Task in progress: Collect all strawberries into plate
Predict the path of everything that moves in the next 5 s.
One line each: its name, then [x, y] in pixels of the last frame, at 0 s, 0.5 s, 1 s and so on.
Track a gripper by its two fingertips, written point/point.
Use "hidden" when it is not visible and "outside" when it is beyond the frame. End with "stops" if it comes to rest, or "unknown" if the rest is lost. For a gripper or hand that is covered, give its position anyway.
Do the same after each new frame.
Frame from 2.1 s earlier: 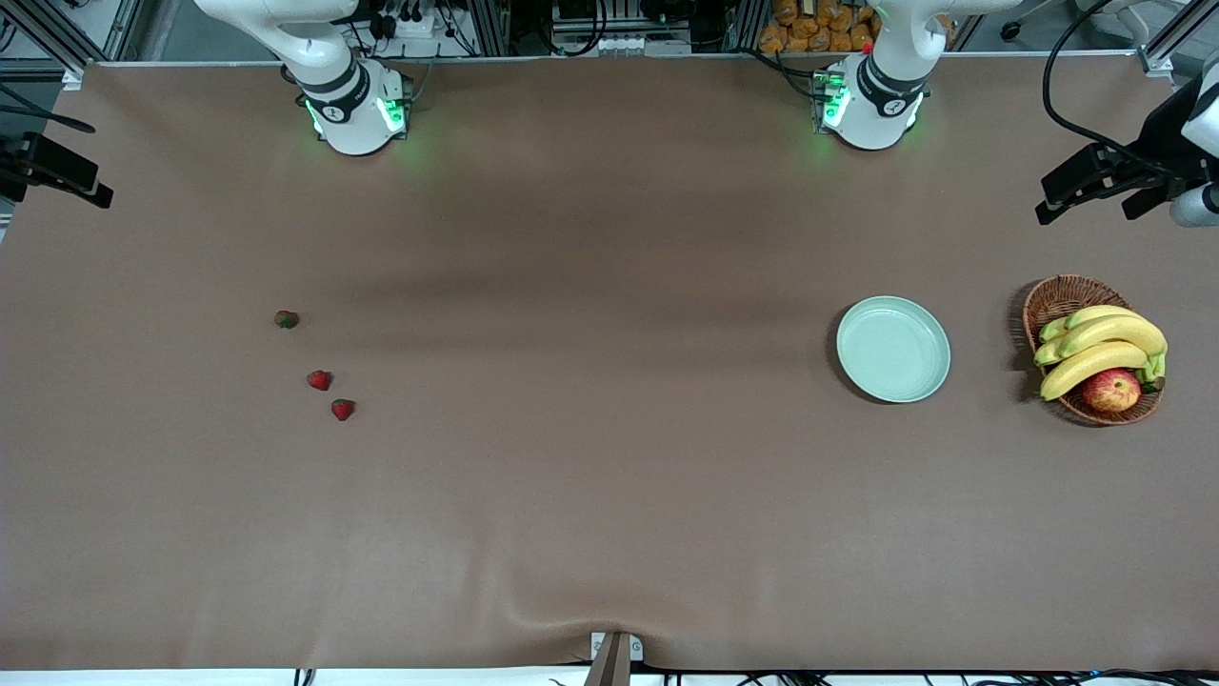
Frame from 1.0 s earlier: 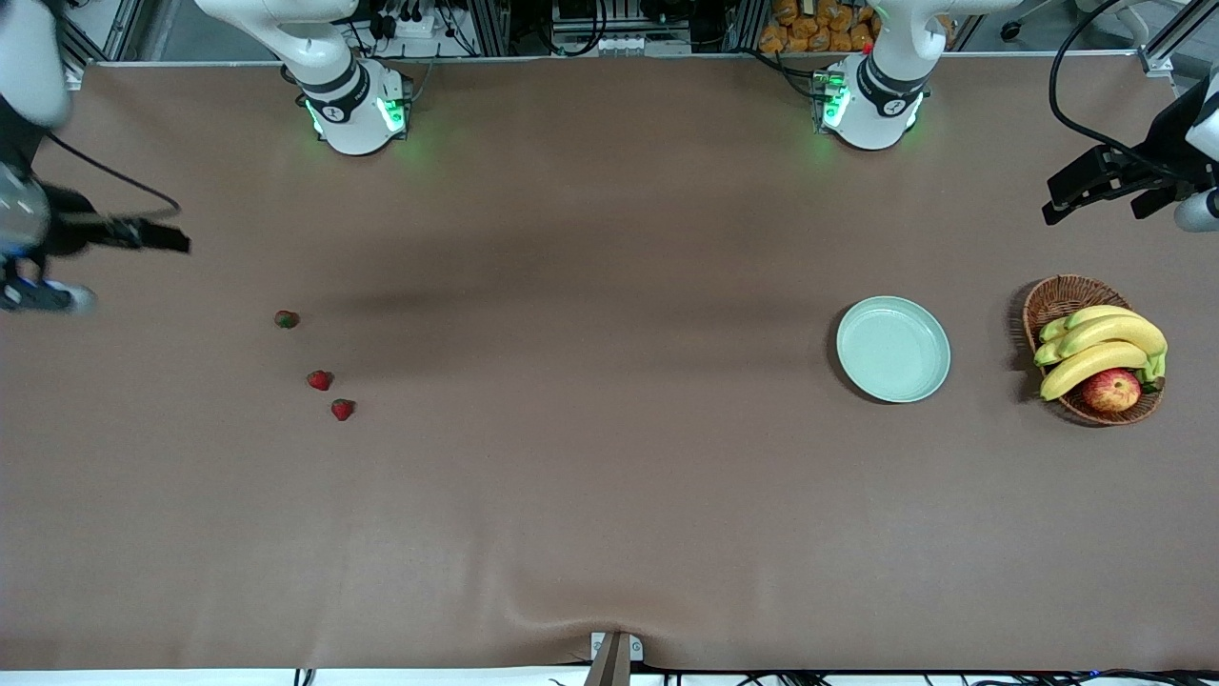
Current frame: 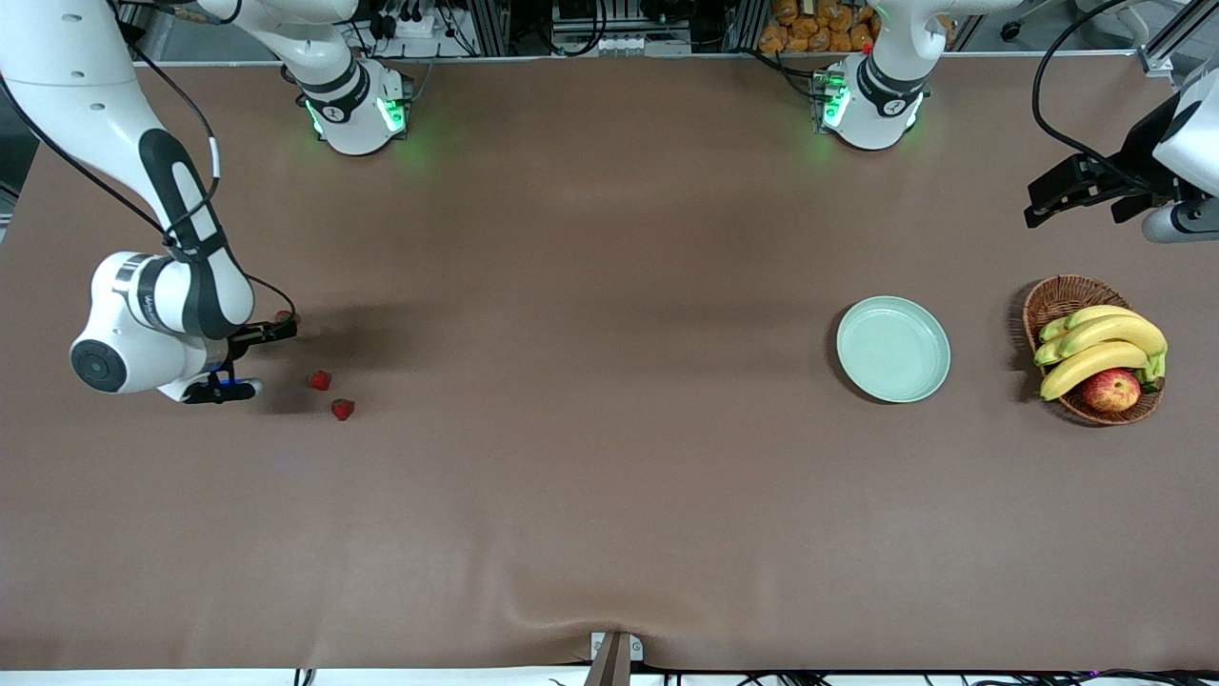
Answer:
dark strawberry with green top: [286, 318] [286, 318] [286, 318] hidden hidden hidden hidden [583, 339] [583, 339] hidden hidden
robot's left gripper: [1030, 222]/[1111, 216] [1007, 242]/[1084, 237] [953, 290]/[1020, 285] [939, 311]/[999, 305] [926, 327]/[983, 321] [855, 351]/[908, 340] [793, 367]/[840, 350] [695, 381]/[735, 354] [585, 366]/[625, 347] [567, 356]/[598, 343] [560, 342]/[588, 332]
robot's right gripper: [249, 330]/[292, 325] [263, 318]/[298, 315] [278, 312]/[294, 311] [269, 341]/[285, 339] [356, 364]/[373, 364] [529, 336]/[544, 335] [575, 330]/[595, 329] [531, 356]/[575, 357] [381, 393]/[428, 398] [318, 415]/[366, 409] [307, 426]/[356, 418]

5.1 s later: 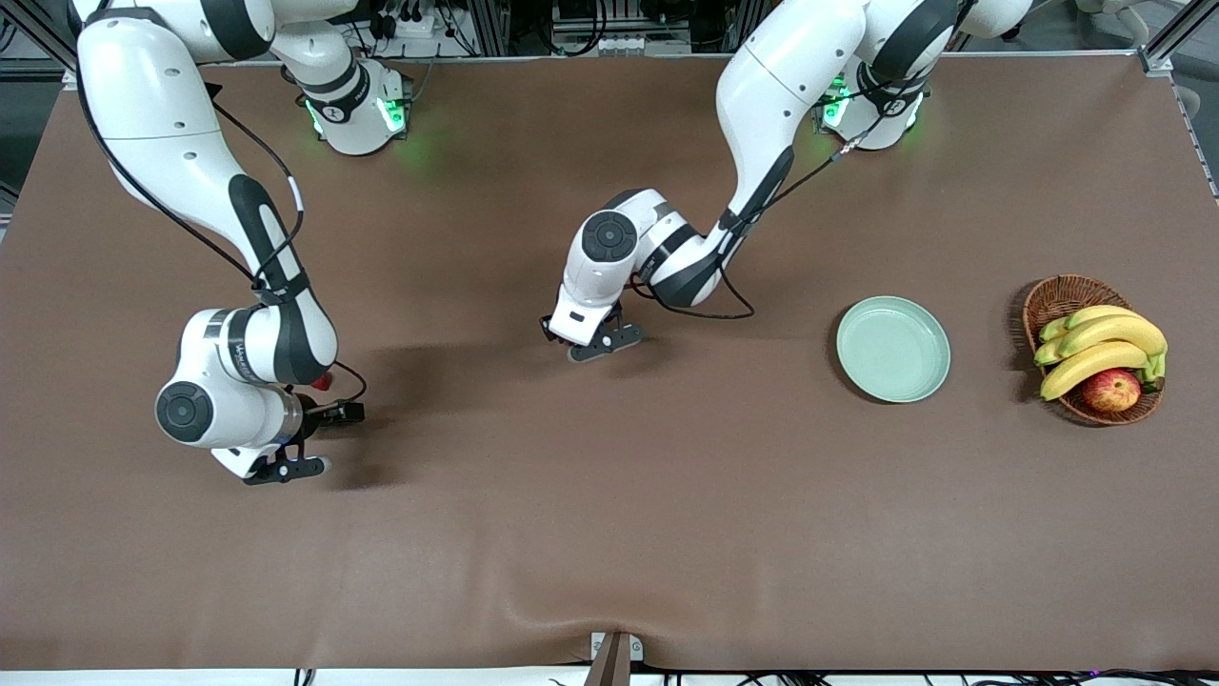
red strawberry: [343, 408] [345, 404] [347, 401] [349, 398] hidden hidden hidden [598, 358] [598, 358] hidden hidden
robot's left gripper: [559, 340]/[587, 330] [569, 342]/[592, 334] [575, 342]/[590, 336] [669, 350]/[685, 340] [853, 354]/[870, 344] [869, 353]/[886, 345] [848, 365]/[893, 345] [701, 368]/[751, 348] [592, 376]/[636, 368] [579, 366]/[616, 361] [587, 364]/[603, 362]
robot's right gripper: [309, 424]/[357, 416] [324, 413]/[358, 407] [335, 413]/[351, 410] [368, 401]/[384, 396] [533, 357]/[549, 355] [581, 345]/[596, 343] [569, 354]/[601, 351] [468, 378]/[513, 378] [311, 392]/[364, 388] [277, 395]/[326, 386] [302, 377]/[335, 370]

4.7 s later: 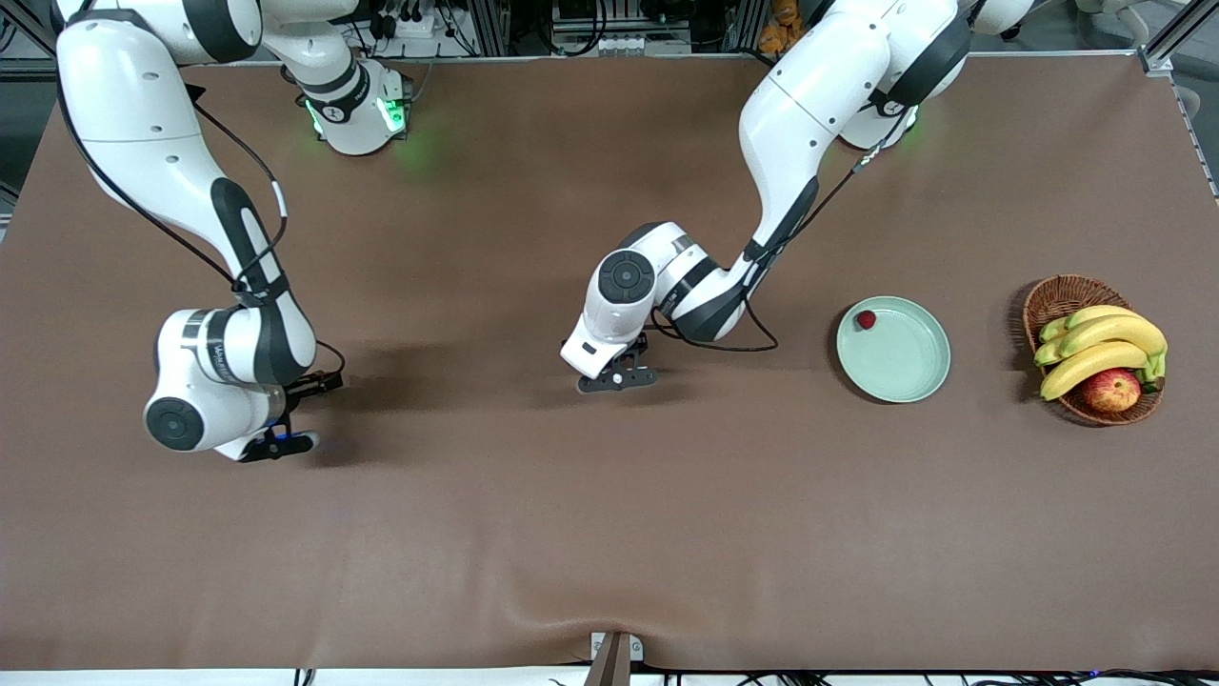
red strawberry: [320, 379] hidden hidden hidden hidden [587, 347] hidden hidden hidden hidden hidden
robot's left gripper: [582, 365]/[614, 361] [590, 372]/[607, 369] [729, 374]/[748, 368] [891, 357]/[910, 354] [895, 355]/[937, 350] [797, 368]/[855, 362] [622, 367]/[674, 356] [562, 372]/[607, 357] [565, 364]/[605, 351] [573, 351]/[594, 345] [586, 356]/[604, 350]
robot's right gripper: [288, 387]/[334, 378] [309, 376]/[330, 372] [341, 392]/[357, 388] [511, 354]/[527, 352] [562, 344]/[578, 343] [543, 352]/[582, 350] [355, 336]/[412, 334] [120, 300]/[194, 301] outside/[60, 223] outside/[85, 202] [4, 180]/[92, 181]

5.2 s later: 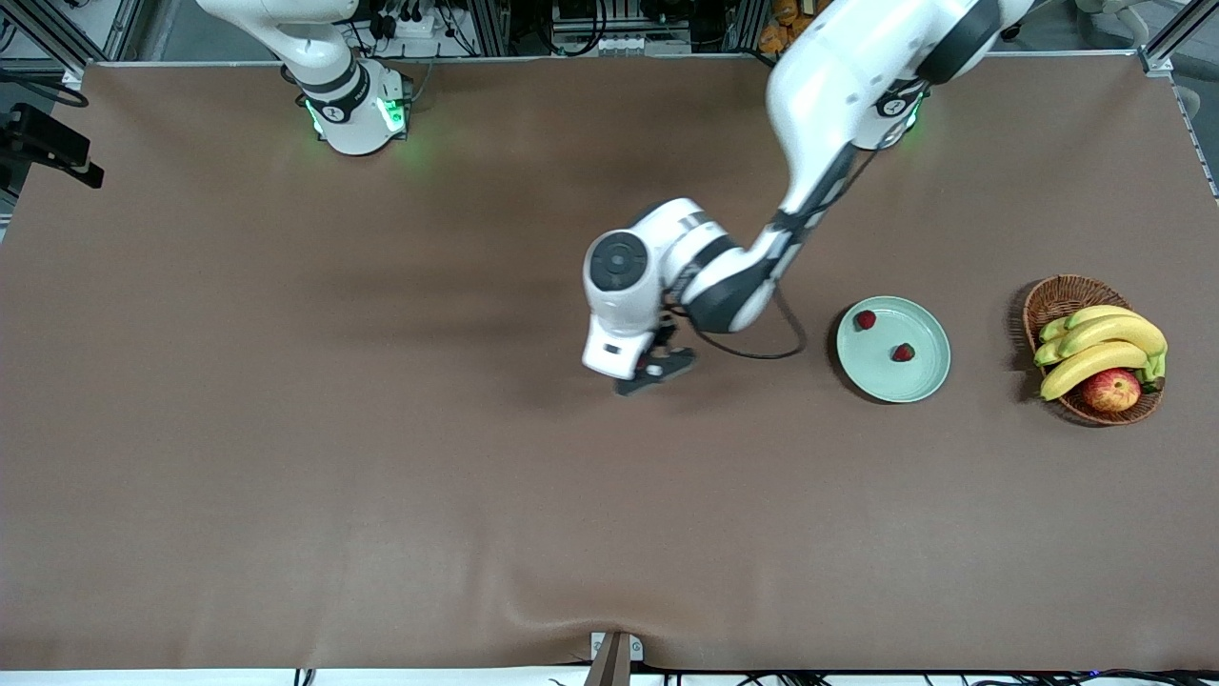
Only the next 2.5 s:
robot's left gripper: [624, 363]/[642, 355] [792, 362]/[812, 353] [872, 347]/[898, 339] [889, 368]/[948, 343] [946, 312]/[1018, 289] [1016, 249]/[1098, 241]
robot's right gripper: [14, 181]/[100, 181] [28, 182]/[110, 180] [27, 183]/[109, 182] [31, 209]/[112, 208] [49, 232]/[128, 231] [55, 233]/[134, 230]

